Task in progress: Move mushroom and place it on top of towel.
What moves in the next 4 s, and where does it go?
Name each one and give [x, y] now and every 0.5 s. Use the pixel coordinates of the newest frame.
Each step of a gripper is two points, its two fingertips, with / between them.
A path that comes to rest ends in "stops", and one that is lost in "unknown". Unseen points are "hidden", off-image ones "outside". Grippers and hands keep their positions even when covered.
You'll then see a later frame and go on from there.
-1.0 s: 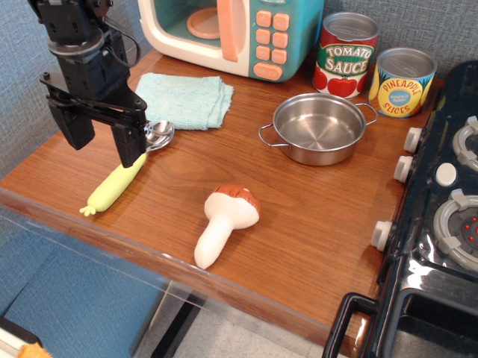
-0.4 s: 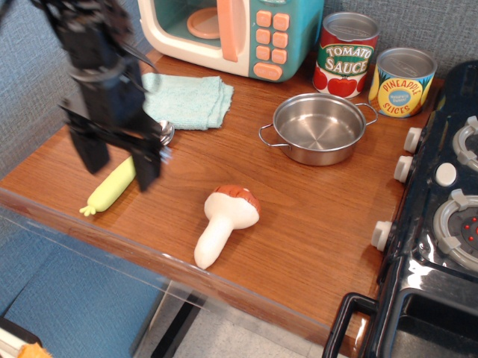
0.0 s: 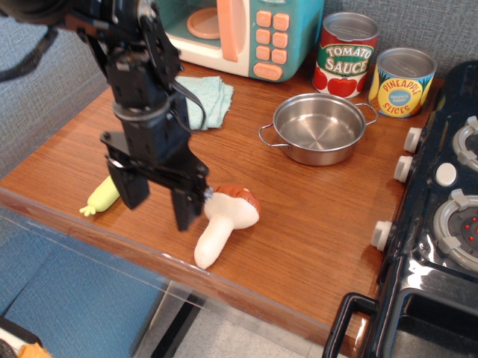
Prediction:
red and white toy mushroom: [227, 220] [227, 220] [227, 221] [209, 184] [180, 122] [158, 73] [166, 79] stops
black robot gripper: [135, 204]/[187, 226] [170, 235]/[221, 255] [193, 249]/[233, 264] [182, 213]/[208, 222] [157, 148]/[179, 154] [138, 98]/[159, 101] [140, 102]/[176, 106] [144, 92]/[187, 97] [152, 78]/[196, 87]

